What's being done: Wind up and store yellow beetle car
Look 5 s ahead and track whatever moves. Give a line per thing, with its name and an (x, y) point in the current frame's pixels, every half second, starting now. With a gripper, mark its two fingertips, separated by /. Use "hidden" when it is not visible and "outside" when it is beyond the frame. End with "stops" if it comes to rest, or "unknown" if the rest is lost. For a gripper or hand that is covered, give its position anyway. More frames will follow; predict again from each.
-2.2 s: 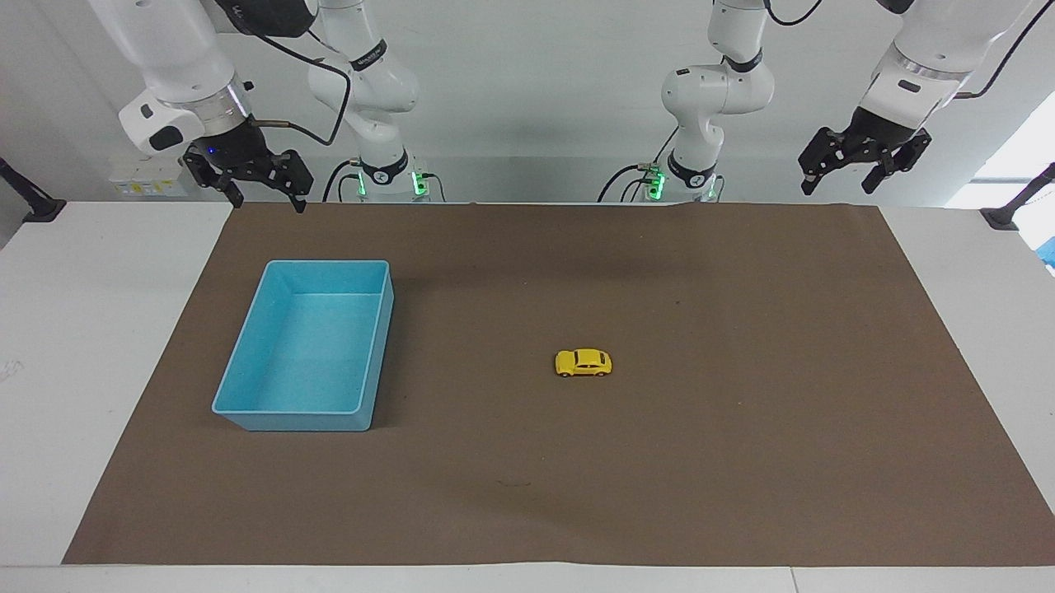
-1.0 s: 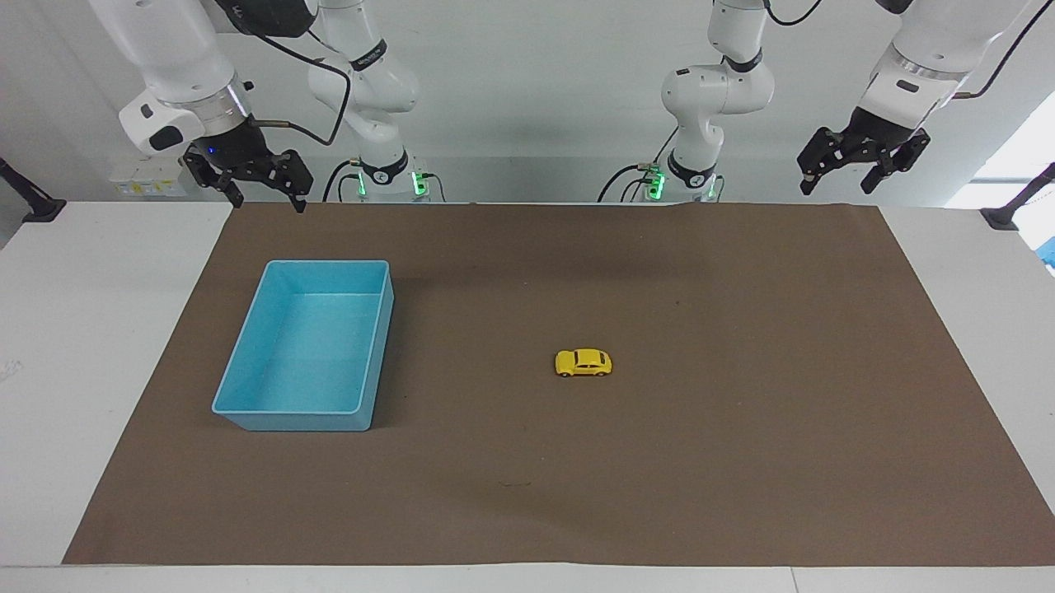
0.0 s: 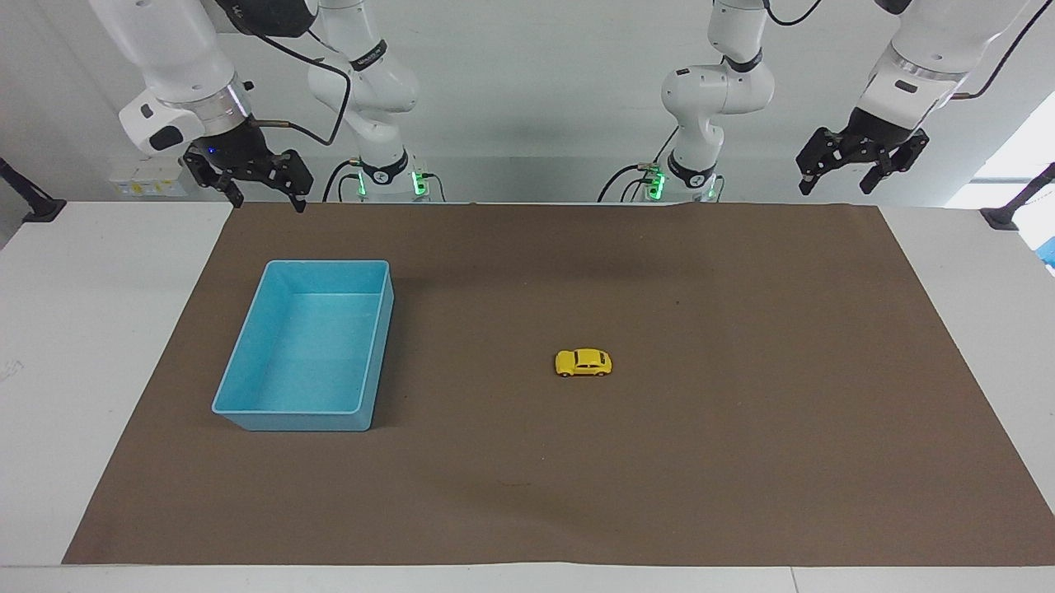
yellow beetle toy car: (584, 362) (584, 362) (584, 362) (584, 362) (584, 362) (584, 362) (584, 362) (584, 362) (584, 362) (584, 365) (604, 369)
robot's left gripper: (809, 190)/(865, 189) (801, 194)/(857, 193) (785, 216)/(835, 207) (750, 250)/(783, 226) (722, 278)/(733, 243) (677, 323)/(665, 284) (628, 355)/(615, 316) (594, 366)/(584, 328) (591, 381)/(580, 343) (590, 373)/(584, 356) (607, 374)/(603, 357)

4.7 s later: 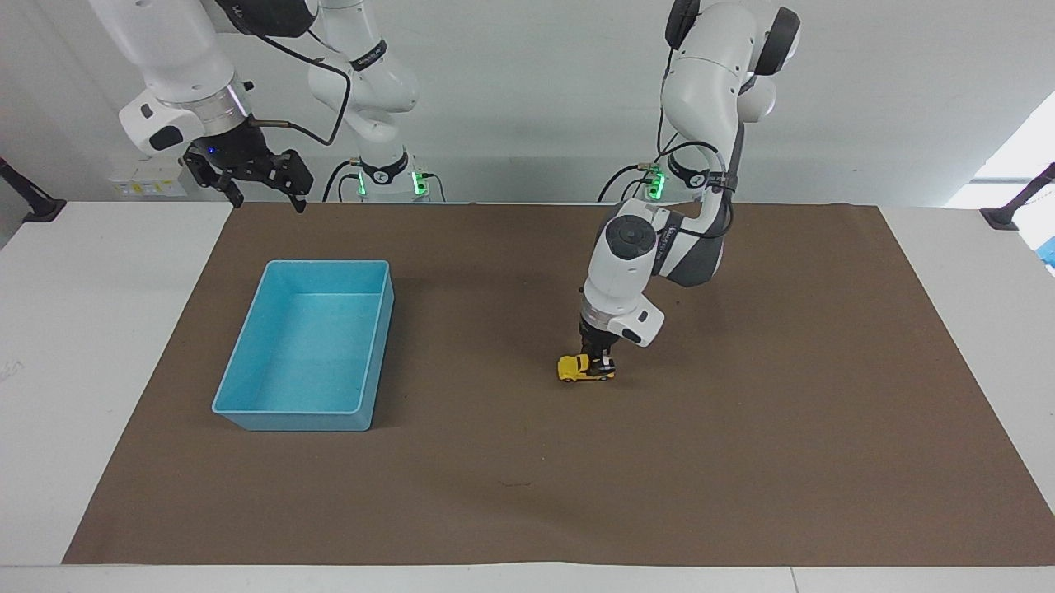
yellow beetle toy car: (585, 367) (619, 371) (661, 376) (665, 377) (591, 376) (472, 377) (412, 376) stops
robot's left gripper: (592, 373)/(587, 356) (627, 377)/(622, 359) (668, 383)/(663, 365) (676, 385)/(670, 366) (689, 400)/(676, 358) (689, 401)/(678, 359) (691, 401)/(683, 358) (699, 393)/(698, 352) (724, 375)/(737, 340) (748, 345)/(782, 322) (774, 315)/(820, 303)
robot's right gripper: (241, 203)/(299, 208) (241, 203)/(299, 208) (241, 203)/(299, 208) (241, 203)/(299, 208) (241, 203)/(299, 208) (241, 203)/(299, 208) (241, 203)/(299, 208) (241, 203)/(299, 208) (244, 205)/(302, 209) (285, 201)/(336, 216) (311, 201)/(344, 230)

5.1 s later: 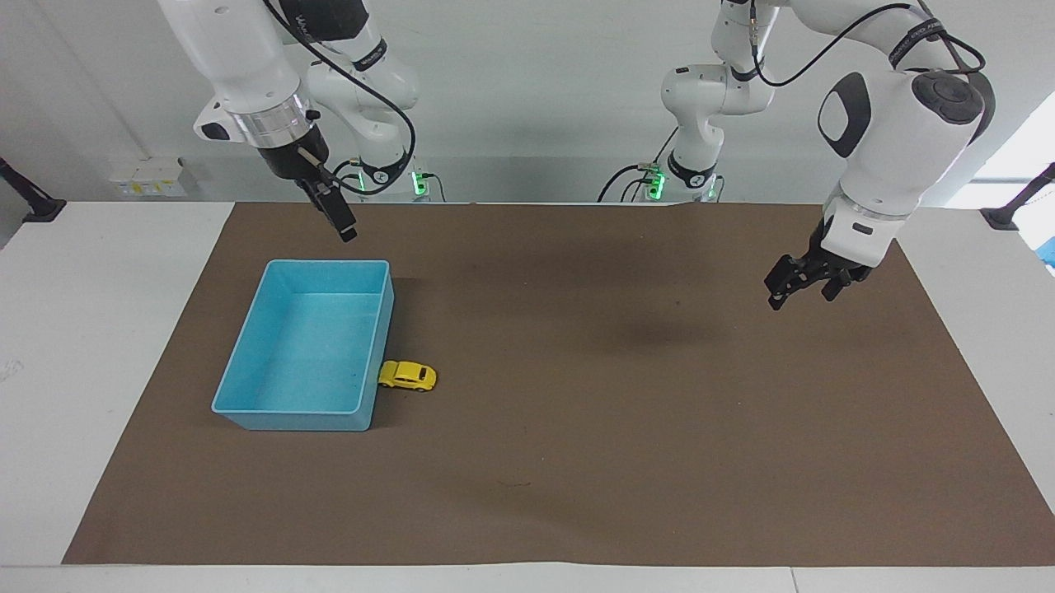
robot's left gripper: (778, 305)/(827, 296) (783, 276)/(836, 274) (794, 242)/(849, 240) (803, 215)/(859, 214) (805, 202)/(862, 202) (805, 201)/(861, 201) (798, 200)/(855, 201) (810, 201)/(866, 200) stops
robot's right gripper: (322, 205)/(349, 237) (340, 230)/(353, 269) (361, 255)/(365, 298) (382, 287)/(378, 331) (396, 315)/(390, 358) (408, 337)/(403, 377) (415, 350)/(411, 388) (413, 350)/(408, 388) (412, 363)/(410, 382) stops

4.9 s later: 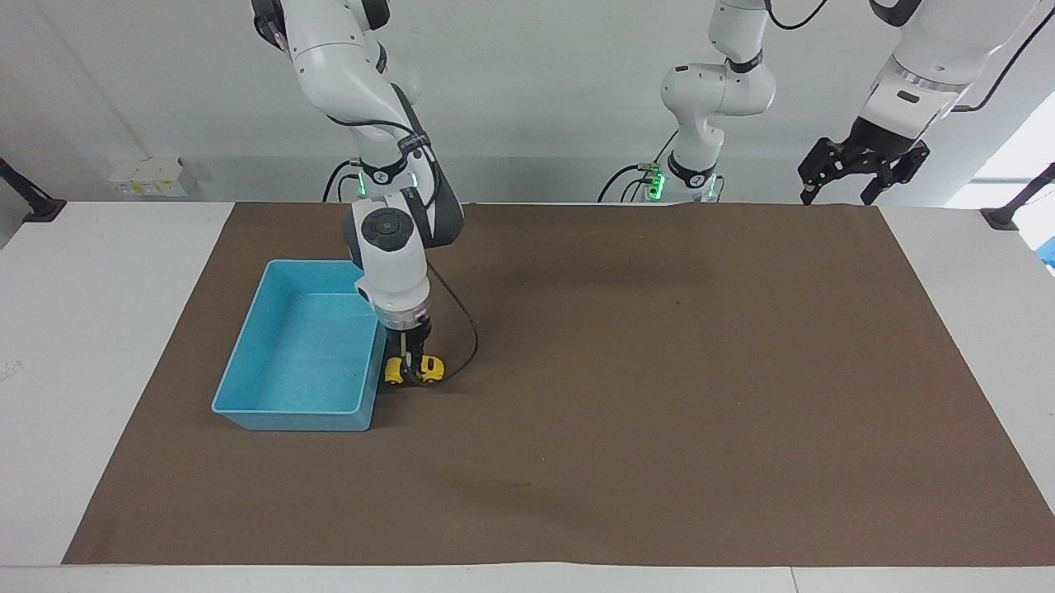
yellow beetle toy car: (414, 371) (419, 357) (420, 327) (410, 302) (370, 281) (360, 273) (359, 272) (355, 272) (322, 276) (304, 274) (293, 285)
robot's right gripper: (417, 361)/(415, 380) (422, 350)/(422, 369) (420, 316)/(425, 335) (408, 290)/(421, 306) (367, 267)/(389, 276) (351, 261)/(377, 262) (351, 260)/(377, 259) (348, 260)/(374, 259) (315, 264)/(341, 264) (295, 262)/(321, 263) (287, 271)/(312, 272)

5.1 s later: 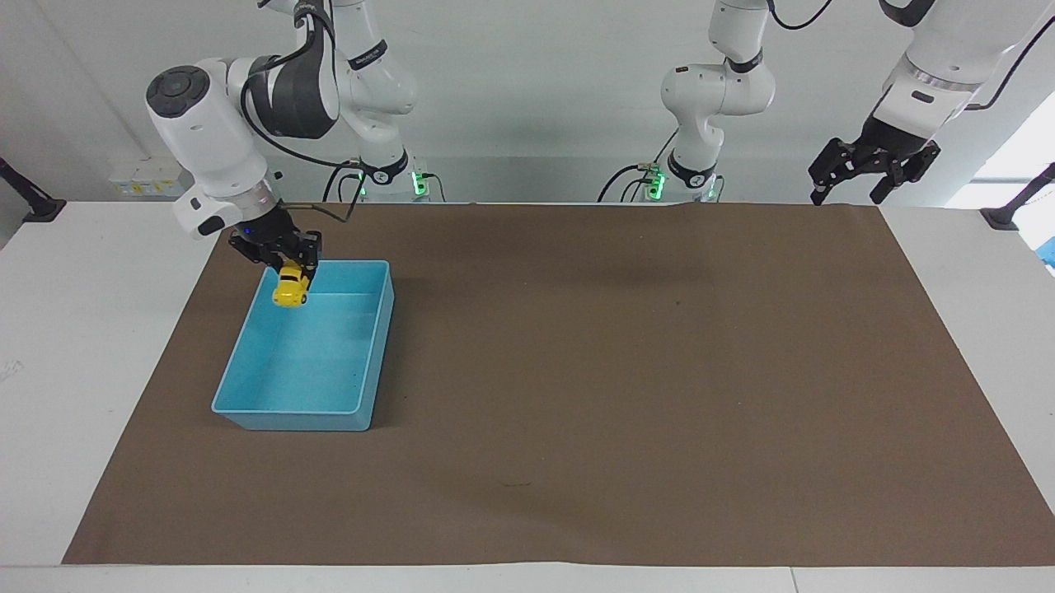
yellow beetle toy car: (292, 287) (292, 310) (299, 330) (307, 337) (313, 342) (317, 344) stops
robot's right gripper: (285, 274)/(309, 275) (287, 299)/(309, 300) (292, 320)/(313, 321) (301, 326)/(321, 327) (310, 335)/(330, 336) (309, 335)/(331, 336) (292, 329)/(335, 331) (262, 324)/(310, 326) (264, 315)/(314, 320) (301, 301)/(352, 308) (302, 269)/(354, 276)

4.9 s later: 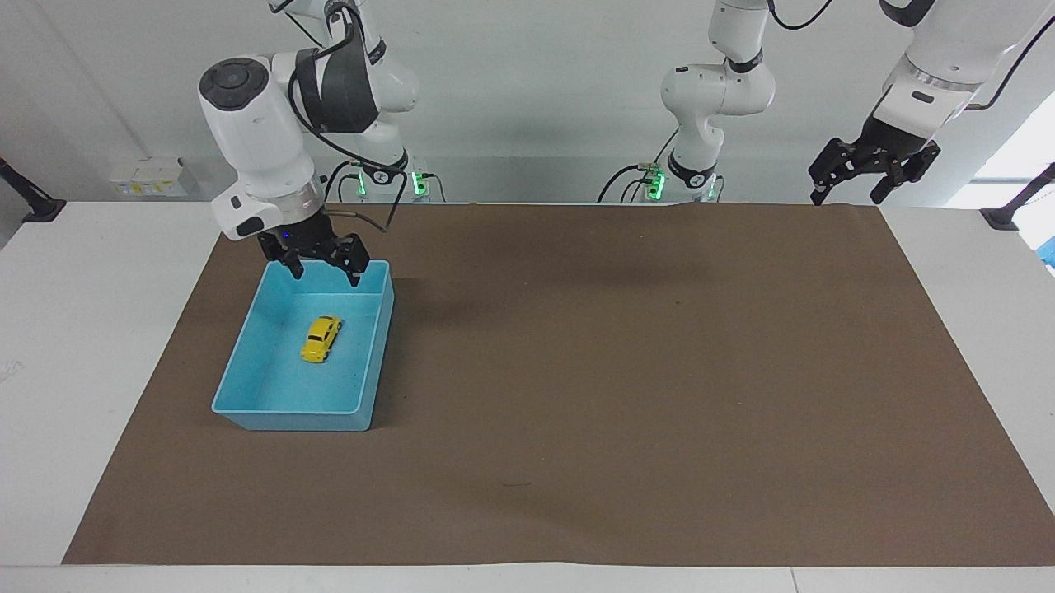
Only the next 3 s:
robot's right gripper: (301, 274)/(353, 281) (295, 253)/(348, 260) (289, 225)/(343, 233) (282, 221)/(337, 228) (280, 219)/(336, 224) (276, 214)/(333, 217) (268, 212)/(328, 213)

